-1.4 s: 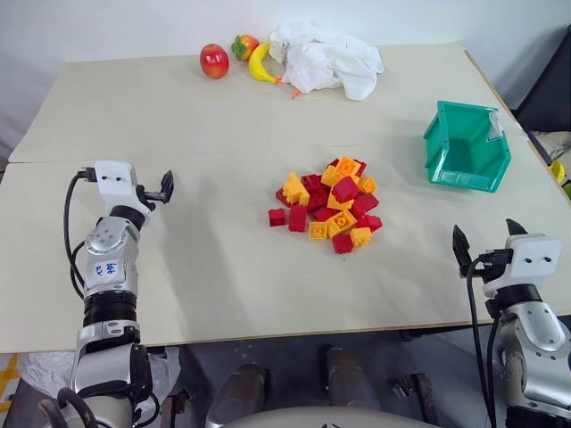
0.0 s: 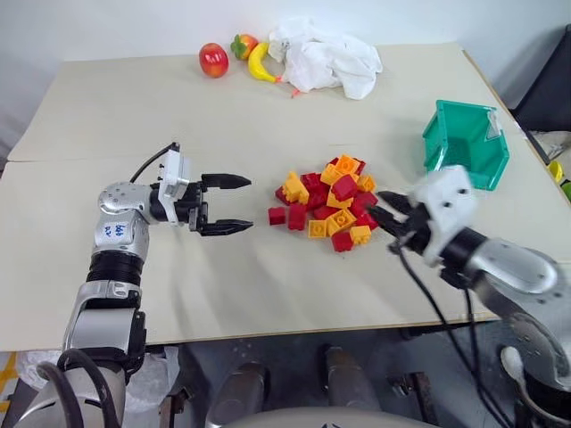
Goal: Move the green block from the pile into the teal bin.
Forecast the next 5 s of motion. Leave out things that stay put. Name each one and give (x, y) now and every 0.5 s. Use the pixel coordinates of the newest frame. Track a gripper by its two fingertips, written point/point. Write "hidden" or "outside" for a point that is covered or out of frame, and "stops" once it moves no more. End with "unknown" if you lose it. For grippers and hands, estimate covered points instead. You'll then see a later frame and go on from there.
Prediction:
green block: hidden hidden hidden hidden (365, 185) (373, 187) (373, 187) (369, 187) (359, 186) (351, 191) (348, 196)
small orange block: (348, 165) (335, 159) hidden (300, 149) (309, 150) (317, 151) (317, 151) (314, 150) (306, 149) (300, 148) (300, 149)
large orange block: (340, 198) hidden hidden hidden (421, 230) (426, 232) (426, 233) (424, 231) (417, 228) (413, 225) (412, 225)
red block: (344, 187) hidden hidden hidden (430, 253) (437, 256) (437, 256) (435, 254) (428, 250) (424, 248) (423, 247)
small red block: (368, 201) hidden hidden hidden hidden (415, 205) (415, 205) (413, 204) (406, 201) (401, 199) hidden
small red block: (358, 208) hidden hidden hidden (388, 198) (394, 200) (394, 200) (393, 199) (385, 196) (381, 195) (380, 195)
small orange block: (366, 184) (354, 178) (358, 172) hidden (372, 171) (379, 173) (380, 173) hidden hidden (354, 174) (350, 177)
long orange block: (335, 177) hidden hidden (328, 171) (337, 172) (345, 174) (345, 174) (342, 172) (331, 168) (323, 165) (322, 164)
right gripper: (365, 207)/(377, 193) (300, 188)/(305, 183) (323, 185)/(330, 181) (371, 194)/(377, 189) (377, 183)/(384, 176) (475, 242)/(510, 210) (405, 207)/(437, 174) (369, 198)/(393, 168) (350, 195)/(366, 171) (341, 195)/(351, 169) (345, 204)/(353, 175)

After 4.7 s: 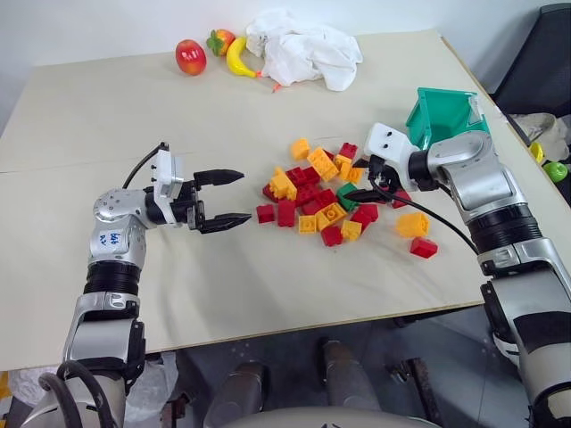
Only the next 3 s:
green block: (348, 196) (349, 195) (351, 193) (380, 175) (442, 133) (465, 136) (460, 154)
left gripper: (244, 175)/(252, 215) (243, 177)/(251, 216) (244, 177)/(251, 217) (260, 176)/(268, 216) (301, 166)/(314, 205) (308, 151)/(327, 187) (244, 159)/(260, 191)
right gripper: (344, 196)/(352, 165) (346, 210)/(353, 181) (341, 201)/(352, 181) (368, 184)/(382, 162) (427, 141)/(444, 120) (441, 143)/(460, 121) (423, 220)/(434, 182)

